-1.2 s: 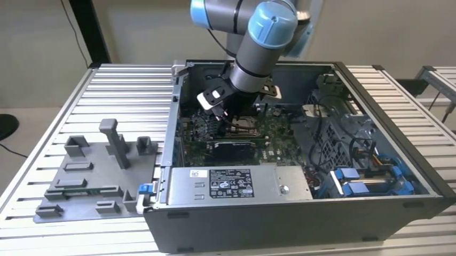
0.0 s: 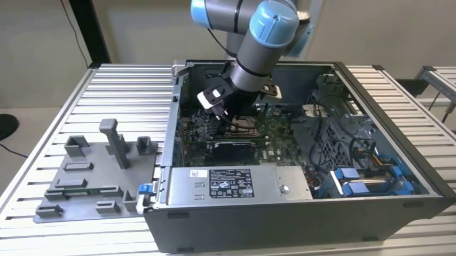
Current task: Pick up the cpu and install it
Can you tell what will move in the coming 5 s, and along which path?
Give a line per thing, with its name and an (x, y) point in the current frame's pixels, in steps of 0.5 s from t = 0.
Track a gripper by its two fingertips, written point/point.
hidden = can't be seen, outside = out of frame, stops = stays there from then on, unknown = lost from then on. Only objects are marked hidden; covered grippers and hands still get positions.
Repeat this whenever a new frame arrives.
gripper: (220, 134)/(220, 134) (220, 134)/(220, 134) (221, 135)/(221, 135) (222, 136)/(222, 136) (222, 134)/(222, 134) (222, 128)/(222, 128) (223, 123)/(223, 123) (224, 119)/(224, 119) (231, 120)/(231, 120) (239, 120)/(239, 120) (244, 120)/(244, 120)

